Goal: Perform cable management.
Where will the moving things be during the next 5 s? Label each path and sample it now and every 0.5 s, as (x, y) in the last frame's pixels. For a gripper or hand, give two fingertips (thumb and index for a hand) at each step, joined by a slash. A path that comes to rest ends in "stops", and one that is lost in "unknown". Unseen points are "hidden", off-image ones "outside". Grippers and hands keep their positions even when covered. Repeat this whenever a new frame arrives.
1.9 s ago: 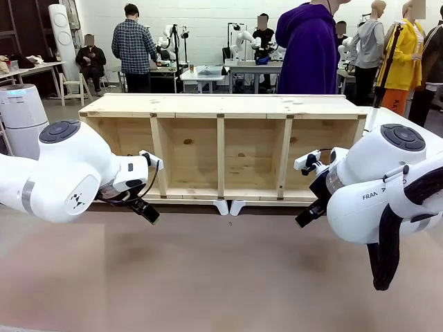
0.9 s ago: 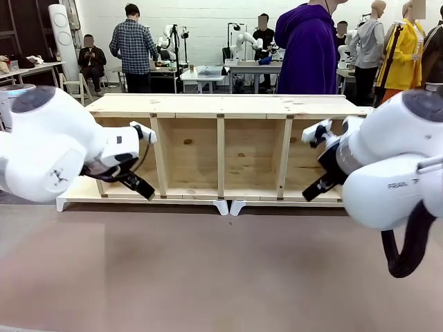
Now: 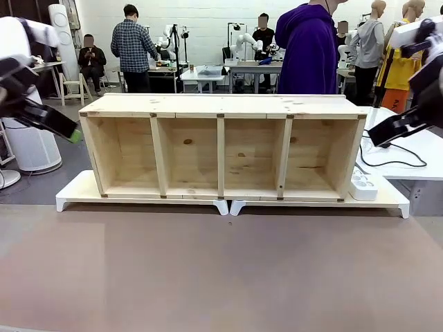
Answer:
black power cord with plug: (390, 152) (390, 152) (390, 152) (390, 152) (390, 152) (390, 153) (388, 154) (377, 151) (337, 133) (297, 115) hidden
hand on the left: outside outside outside outside outside outside (378, 139)/(372, 143) (358, 115)/(355, 120) (286, 82)/(282, 86) (214, 48)/(209, 52) outside
robot's left gripper: (76, 138)/(36, 122) (54, 141)/(11, 127) stops
robot's right gripper: (423, 124)/(374, 140) (442, 125)/(389, 140) stops

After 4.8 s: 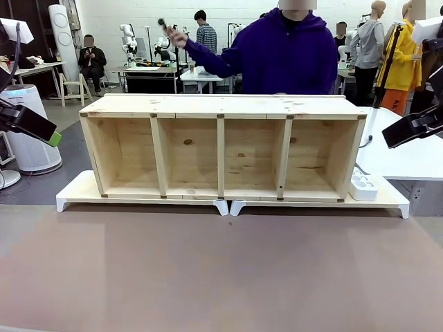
black power cord with plug: (273, 104) hidden hidden hidden hidden hidden hidden hidden (192, 207) (196, 217) (200, 229)

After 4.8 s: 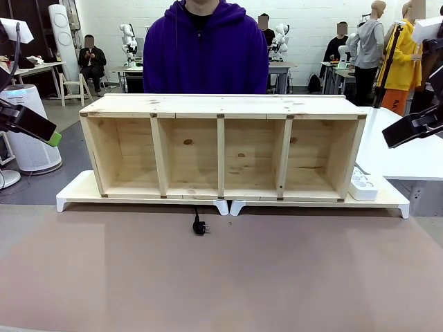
black power cord with plug: (199, 223) (200, 233) (198, 237) (196, 235) stops
robot's right gripper: (442, 125)/(389, 140) (442, 125)/(389, 140) (442, 125)/(389, 140) (442, 125)/(389, 140) (441, 126)/(388, 141) (355, 149)/(317, 168) (296, 176)/(267, 191) (268, 196)/(243, 214) (244, 203)/(221, 218) (229, 218)/(206, 234) (227, 222)/(204, 237)

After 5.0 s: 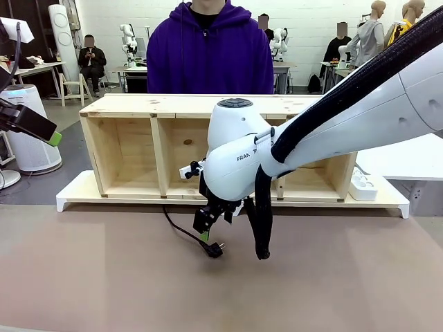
black power cord with plug: (195, 236) (195, 236) (195, 236) (195, 236) (195, 236) (195, 236) (195, 236) (195, 236) (208, 238) (220, 240) (244, 236)
robot's right gripper: (227, 222)/(204, 237) (227, 222)/(204, 237) (224, 231)/(203, 248) (218, 242)/(199, 259) (214, 244)/(205, 254) (208, 247)/(207, 247) (209, 245)/(206, 248) (209, 245)/(206, 248) (211, 251)/(207, 254) (236, 252)/(232, 256) (267, 251)/(263, 255)

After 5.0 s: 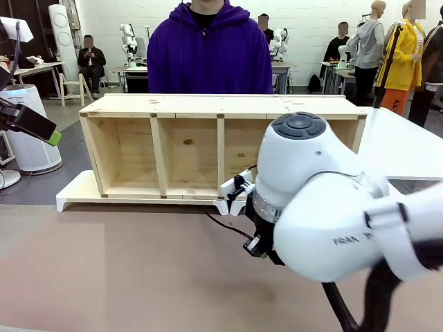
black power cord with plug: (244, 236) (251, 233) (257, 229) (264, 220) (289, 199) (326, 186) (334, 175) (335, 169) (335, 172) (338, 171) (340, 166)
robot's right gripper: (267, 251)/(263, 255) (273, 246)/(268, 250) (275, 248)/(270, 252) (284, 240)/(279, 244) (328, 210)/(321, 212) (416, 180)/(409, 181) (418, 169)/(411, 170) (431, 152)/(424, 153) (430, 155)/(423, 156) (432, 154)/(425, 154) outside

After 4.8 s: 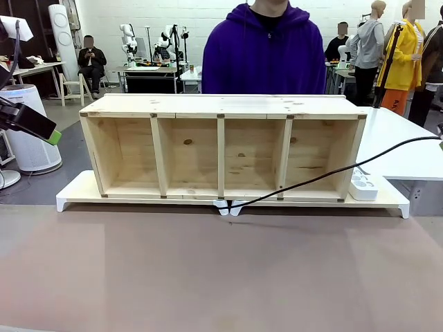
black power cord with plug: (342, 169) (338, 162) (330, 153) (322, 147) (319, 147) (323, 146) (325, 150) (324, 152) stops
robot's right gripper: outside outside/(439, 136) (421, 118)/(416, 119) (397, 112)/(392, 113) (397, 112)/(391, 112) (404, 113)/(399, 113) (411, 115)/(405, 115) (408, 121)/(402, 121) stops

